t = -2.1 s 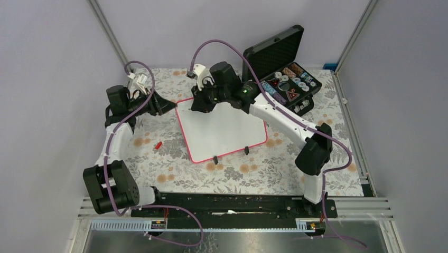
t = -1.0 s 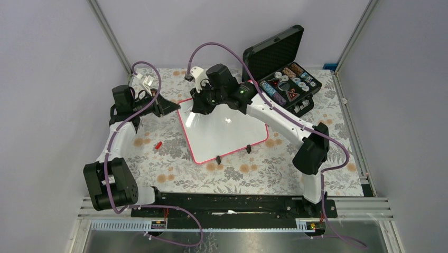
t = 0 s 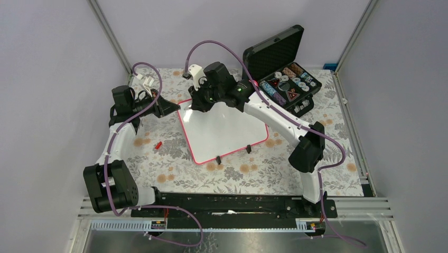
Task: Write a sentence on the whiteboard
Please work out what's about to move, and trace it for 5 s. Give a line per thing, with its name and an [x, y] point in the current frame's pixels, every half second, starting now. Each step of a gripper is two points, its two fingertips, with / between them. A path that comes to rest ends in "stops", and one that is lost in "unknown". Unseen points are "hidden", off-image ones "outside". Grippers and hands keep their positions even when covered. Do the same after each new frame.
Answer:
red-ink marker: [193, 108] [193, 114] [195, 119] [196, 117] [198, 111] [198, 109] [196, 112] [194, 115] [195, 116] [198, 119] [200, 117]
robot's right gripper: [192, 108]/[193, 106] [193, 111]/[194, 109] [196, 120]/[197, 119] [196, 120]/[197, 119] [199, 109]/[200, 108] [199, 108]/[200, 107] [196, 111]/[197, 110] [194, 114]/[195, 112] [195, 116]/[196, 115] [199, 118]/[200, 117] [201, 115]/[202, 114]

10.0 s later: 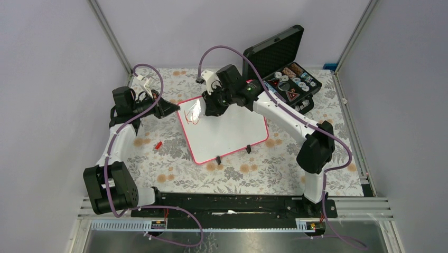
robot's right gripper: [207, 114]/[208, 112] [207, 113]/[208, 112] [210, 111]/[211, 110] [211, 106]/[212, 105] [208, 107]/[209, 106] [208, 114]/[209, 113] [209, 116]/[210, 115] [212, 113]/[213, 112] [213, 106]/[214, 105] [214, 109]/[215, 107] [215, 118]/[216, 117]

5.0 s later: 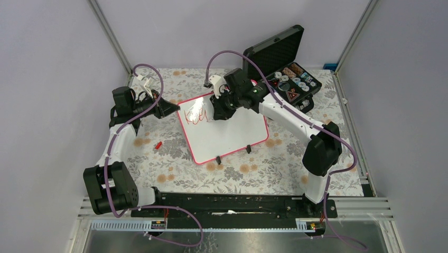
red-ink marker: [214, 119] [213, 114] [213, 108] [213, 108] [213, 107] [214, 107] [215, 109] [216, 112] [214, 113] [214, 113] [215, 108]
robot's right gripper: [215, 118]/[216, 117] [213, 113]/[214, 112] [213, 107]/[214, 106] [213, 107]/[214, 105] [213, 106]/[214, 105] [214, 105]/[215, 104] [216, 109]/[217, 108] [216, 111]/[217, 110] [215, 113]/[216, 111] [213, 112]/[214, 111] [215, 107]/[216, 106]

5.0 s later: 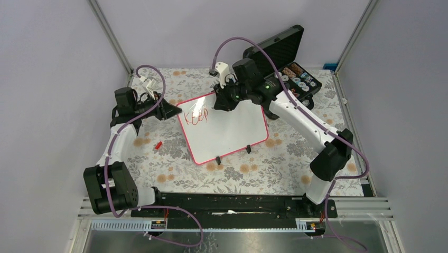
robot's right gripper: [215, 107]/[216, 106] [224, 103]/[225, 102] stops

